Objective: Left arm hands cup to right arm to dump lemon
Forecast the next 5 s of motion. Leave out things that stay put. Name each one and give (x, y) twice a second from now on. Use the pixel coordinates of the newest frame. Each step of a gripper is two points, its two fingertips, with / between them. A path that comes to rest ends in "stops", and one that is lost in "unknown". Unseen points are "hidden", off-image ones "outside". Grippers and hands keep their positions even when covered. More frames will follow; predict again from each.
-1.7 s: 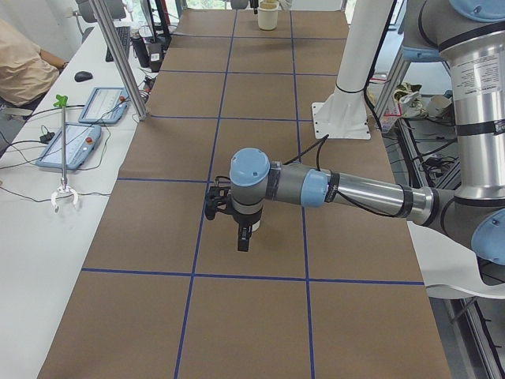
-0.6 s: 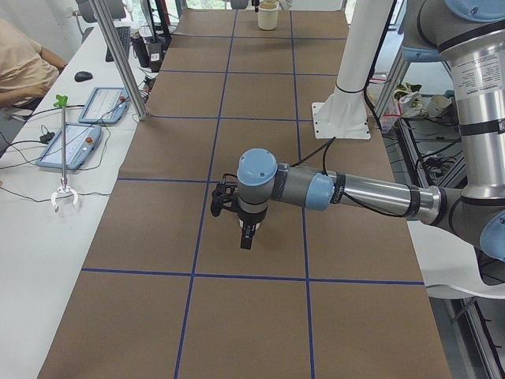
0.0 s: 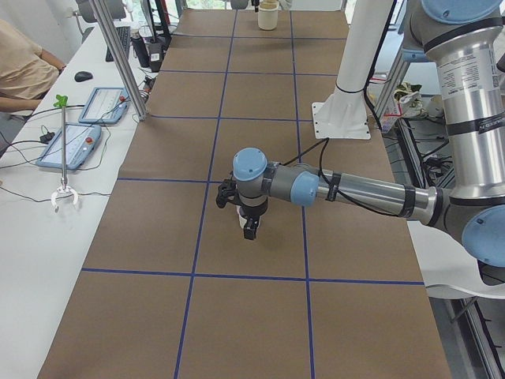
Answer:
white mug: (251, 220) (251, 220) (251, 220) (251, 220) (251, 220) (251, 220) (251, 220) (246, 207) (236, 183) (227, 159) (231, 126)
robot's left gripper: (253, 236)/(261, 213) (252, 237)/(262, 215) (250, 244)/(260, 223) (242, 233)/(251, 212) (239, 231)/(248, 211) (240, 232)/(248, 213) (243, 230)/(249, 216) (244, 219)/(245, 218) (240, 196)/(240, 195) (228, 162)/(228, 161) (232, 128)/(232, 128)
robot's right gripper: (257, 13)/(254, 7) (257, 13)/(253, 7) (257, 13)/(254, 7) (257, 13)/(254, 8) (257, 14)/(254, 8) (257, 14)/(254, 8) (257, 14)/(254, 8) (257, 13)/(253, 8) (255, 12)/(251, 7) (250, 17)/(244, 14) (241, 35)/(234, 30)

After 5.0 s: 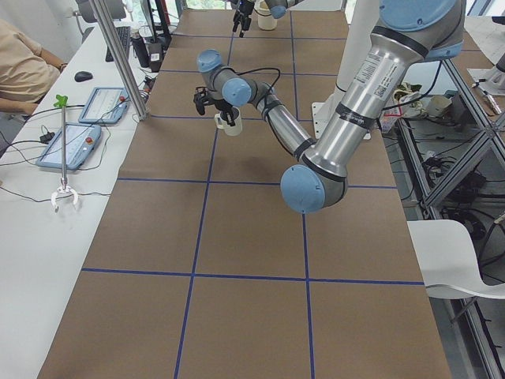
white mug: (231, 123) (231, 111) (231, 99) (231, 91) (230, 88) (234, 86) (239, 84) (243, 82) (246, 81) (249, 81) (250, 80)
robot's left gripper: (233, 126)/(233, 125) (240, 100)/(240, 99) (238, 93)/(238, 93) (234, 92)/(233, 91) (235, 87)/(235, 87) (241, 82)/(241, 82) (245, 83)/(244, 82) (248, 82)/(247, 82) (251, 81)/(250, 81) (254, 80)/(253, 80) (256, 80)/(255, 79)
robot's right gripper: (240, 37)/(234, 32) (237, 52)/(230, 47) (247, 70)/(240, 64) (258, 81)/(250, 74) (258, 87)/(251, 78) (256, 88)/(250, 79) stops

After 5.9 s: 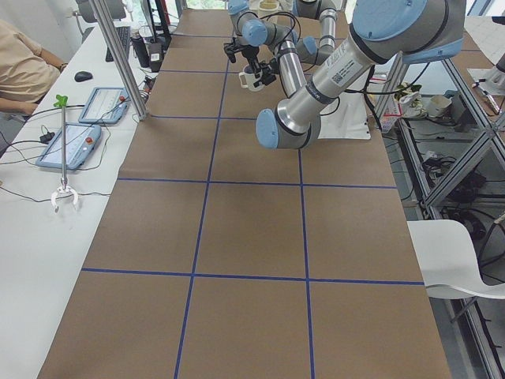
white mug: (252, 79) (250, 71) (247, 64) (245, 56) hidden hidden hidden hidden hidden hidden hidden
robot's left gripper: (258, 78)/(258, 78) (259, 76)/(258, 73) (255, 70)/(248, 57) (254, 70)/(246, 58) (255, 75)/(247, 62) stops
robot's right gripper: (253, 85)/(248, 76) (253, 86)/(248, 77) (251, 83)/(246, 75) (243, 63)/(241, 56) (247, 41)/(245, 38) (252, 25)/(251, 26) (262, 11)/(262, 14) (265, 3)/(265, 9) outside/(266, 6) outside/(267, 4) outside/(268, 1)

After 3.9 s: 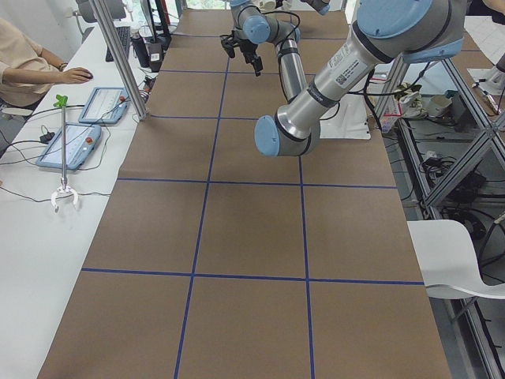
robot's right gripper: outside/(266, 7) outside/(267, 4) outside/(268, 2) outside/(266, 0) outside outside outside outside/(265, 3) outside/(256, 11) (243, 9)/(246, 22) (236, 31)/(236, 38)

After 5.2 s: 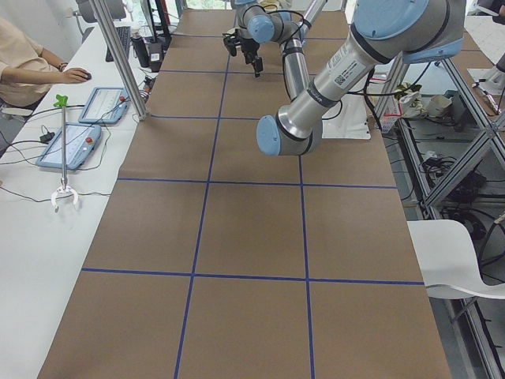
robot's left gripper: (257, 77)/(249, 65) (256, 78)/(247, 66) (254, 78)/(245, 66) (254, 77)/(246, 65) (256, 77)/(248, 66) (256, 76)/(250, 67) (257, 76)/(253, 70) (259, 76)/(256, 72) stops
robot's right gripper: (234, 40)/(233, 45) (231, 65)/(231, 63) (244, 82)/(243, 75) (247, 86)/(246, 77) stops

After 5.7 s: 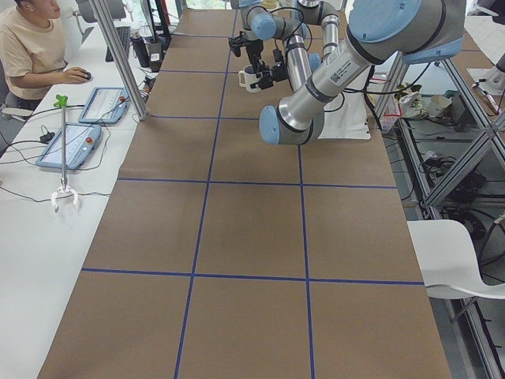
white mug: (252, 80) (252, 79) (252, 78) (252, 76) (249, 68) (248, 77) (247, 102) (247, 126) (247, 150) (247, 174) (247, 198)
robot's left gripper: (259, 79)/(257, 76) (259, 79)/(257, 76) (259, 78)/(258, 77) (259, 77)/(259, 76) (257, 70)/(256, 70) (255, 68)/(255, 67) (260, 94)/(260, 94) (252, 125)/(252, 124) (247, 162)/(247, 161) (242, 187)/(243, 186) (245, 204)/(245, 203)
robot's right gripper: (249, 86)/(248, 77) (249, 86)/(248, 77) (249, 85)/(248, 76) (251, 87)/(249, 77) (252, 89)/(250, 79) (252, 90)/(250, 80) (242, 88)/(241, 78) (233, 79)/(231, 70) (231, 51)/(228, 44) (241, 24)/(238, 19) (245, 12)/(241, 7)

